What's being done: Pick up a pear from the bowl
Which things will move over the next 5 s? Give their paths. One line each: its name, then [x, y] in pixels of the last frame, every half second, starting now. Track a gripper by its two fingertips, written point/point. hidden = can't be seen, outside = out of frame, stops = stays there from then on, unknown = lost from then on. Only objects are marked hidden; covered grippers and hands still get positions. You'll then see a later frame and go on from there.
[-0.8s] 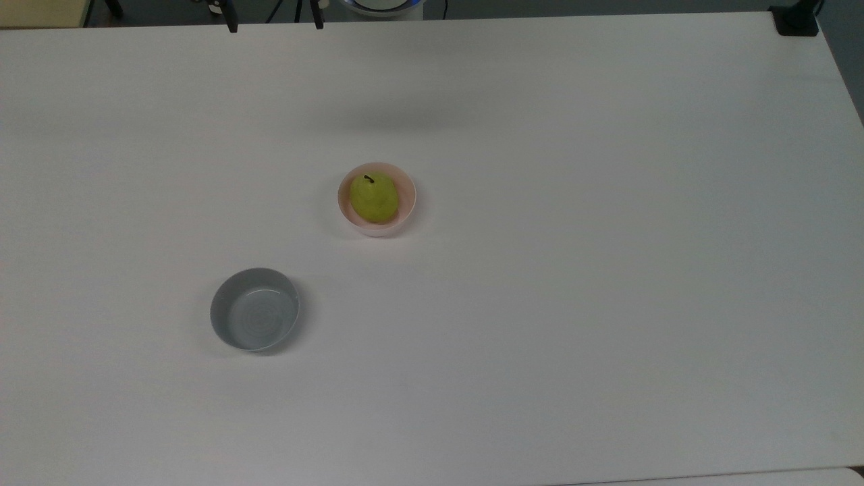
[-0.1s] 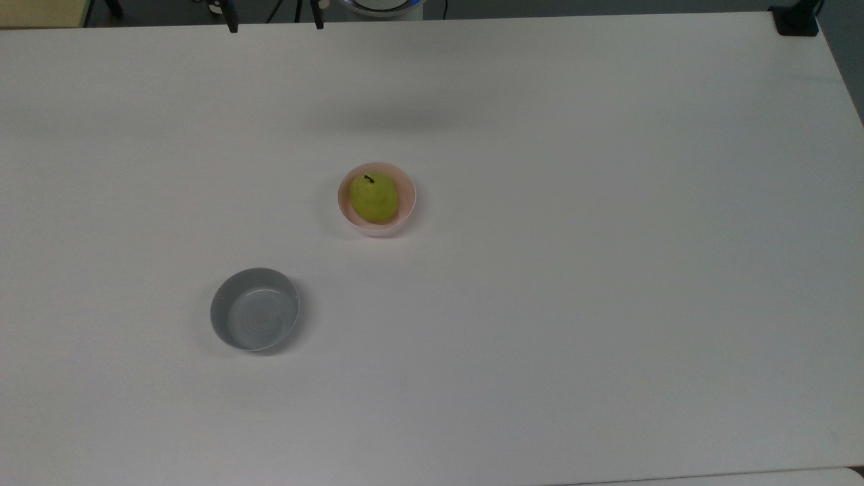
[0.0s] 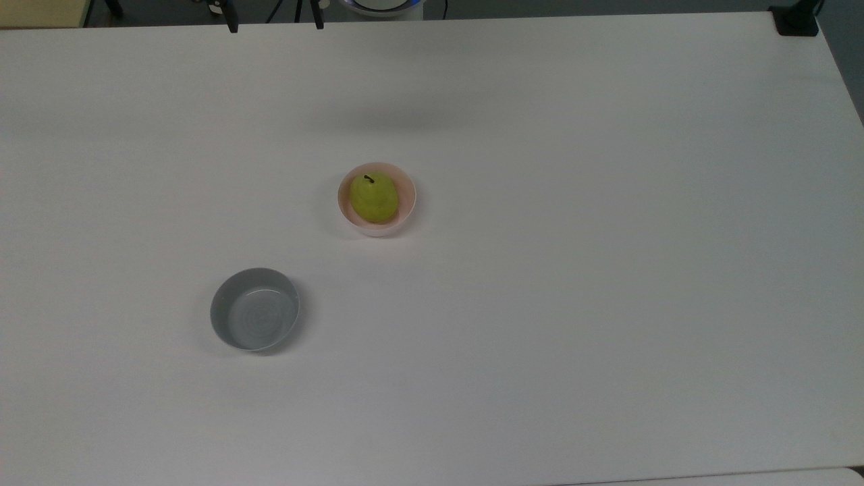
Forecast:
green pear: [374, 197] [374, 197] [374, 197] [374, 197] [374, 197] [377, 197] [376, 198] [363, 172] [348, 104] [331, 71] [279, 60]
gripper: [239, 27]/[317, 24] [247, 43]/[321, 25] [265, 78]/[333, 54] [320, 135]/[380, 111] [353, 187]/[408, 164] [356, 197]/[399, 179] [361, 199]/[392, 187] [347, 178]/[381, 166] [328, 105]/[368, 98] [308, 61]/[351, 60] [252, 56]/[295, 52]

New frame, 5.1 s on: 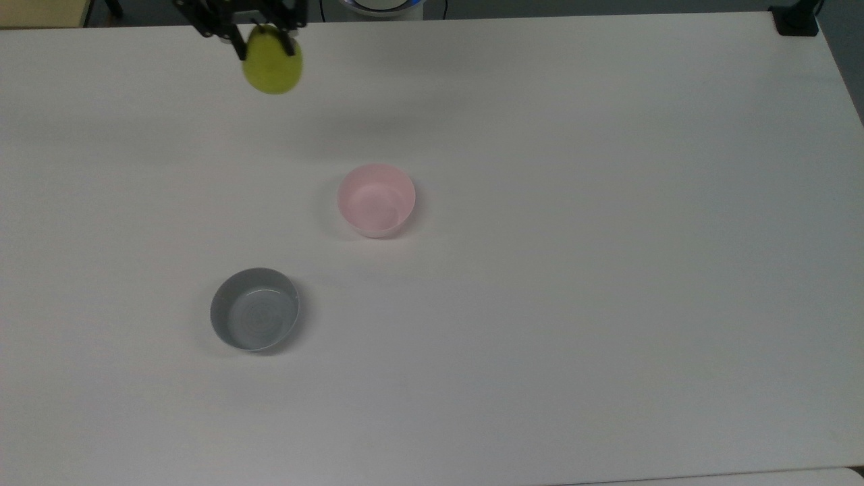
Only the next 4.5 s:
green pear: [271, 59] [187, 81] [141, 122] [162, 170] [170, 182] stops
gripper: [242, 54]/[285, 50] [132, 55]/[175, 55] [113, 115]/[152, 116] [139, 168]/[173, 169] [142, 175]/[186, 176] [131, 162]/[193, 161] [140, 65]/[204, 71] [233, 28]/[299, 41] [285, 16]/[358, 19] [279, 44]/[355, 39]

